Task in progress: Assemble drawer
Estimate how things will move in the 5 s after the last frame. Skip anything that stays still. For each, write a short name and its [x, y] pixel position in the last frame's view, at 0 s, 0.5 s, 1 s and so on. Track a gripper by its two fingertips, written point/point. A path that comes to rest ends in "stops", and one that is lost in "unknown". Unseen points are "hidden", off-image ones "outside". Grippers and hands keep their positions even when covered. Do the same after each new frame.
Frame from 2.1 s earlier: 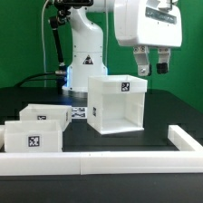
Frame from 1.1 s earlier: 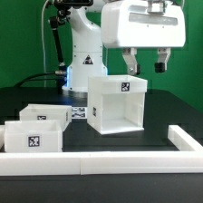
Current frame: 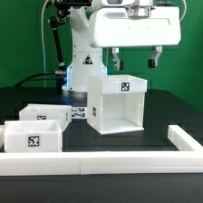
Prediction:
white drawer housing: [117, 104] [117, 104] [117, 104] [117, 104] [117, 104] [118, 104] [119, 106] [125, 113] [131, 119] [137, 122] [138, 120]
gripper: [123, 69]/[150, 68] [123, 70]/[150, 69] [125, 75]/[150, 73] [125, 84]/[148, 82] [132, 85]/[141, 84] [136, 84]/[137, 84] [137, 84]/[139, 84] [146, 92]/[147, 92] [154, 96]/[155, 96] [161, 98]/[163, 97] [162, 96]/[164, 96]

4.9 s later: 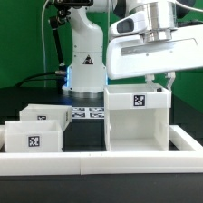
white drawer housing: [137, 121] [139, 119] [140, 117] [145, 118] [151, 119] [156, 120] [161, 121] [157, 123] stops
gripper: [162, 97]/[164, 96] [170, 96]/[172, 96] [166, 94]/[168, 93] [162, 93]/[164, 92] [163, 92]/[165, 91] [167, 95]/[168, 95] [172, 98]/[173, 97] [169, 100]/[176, 95] [165, 93]/[184, 81] [150, 77]/[180, 62] [142, 78]/[177, 66]

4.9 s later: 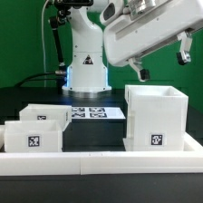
gripper: [147, 78]/[180, 65] [130, 74]/[168, 67] [103, 72]/[138, 69] [61, 78]/[95, 76] [64, 87]/[97, 81] [49, 106]/[82, 101] [44, 115]/[76, 109] [40, 129]/[71, 125] [41, 139]/[72, 134] [51, 139]/[64, 137] [56, 138]/[58, 137]

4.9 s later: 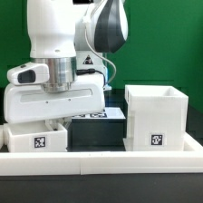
white drawer with knob: [36, 139] [41, 135] [48, 128] [58, 129] [67, 130] [78, 132] [89, 135] [99, 136] [104, 137] [105, 138] [106, 138]
gripper: [56, 138]/[58, 137] [60, 134]/[62, 133] [66, 126]/[68, 126] [70, 127]/[71, 127] [71, 127]/[72, 127] [80, 129]/[80, 129] [86, 131]/[86, 131] [95, 132]/[95, 132] [95, 132]/[95, 132] [97, 132]/[97, 132] [99, 133]/[99, 132]

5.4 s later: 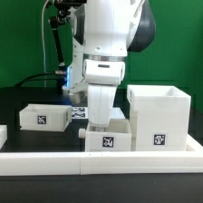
white drawer with knob: [108, 138] [113, 139] [111, 139] [117, 139] [116, 140] [117, 139] [119, 139] [122, 139] [121, 140] stops
gripper: [99, 133]/[100, 133] [104, 134]/[104, 133] [102, 134]/[102, 133] [109, 134]/[109, 133] [108, 134]/[108, 133] [106, 135]/[106, 134] [107, 135]/[107, 134] [109, 134]/[109, 134] [108, 135]/[107, 129] [108, 122]/[105, 113] [92, 124]/[90, 114]

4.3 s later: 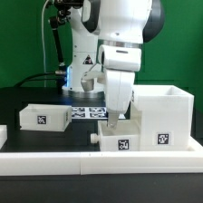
white drawer with knob: [121, 141] [121, 141] [121, 141] [121, 141] [121, 141] [121, 141] [122, 140] [128, 140] [129, 141] [132, 142] [136, 142]
gripper: [112, 127]/[110, 118] [98, 121]/[97, 112] [86, 125]/[85, 114] [73, 131]/[72, 120] [79, 139]/[76, 126] [83, 141]/[81, 128] [90, 144]/[87, 131] [102, 144]/[100, 131] [103, 144]/[102, 130] [104, 145]/[100, 131] [105, 145]/[101, 131]

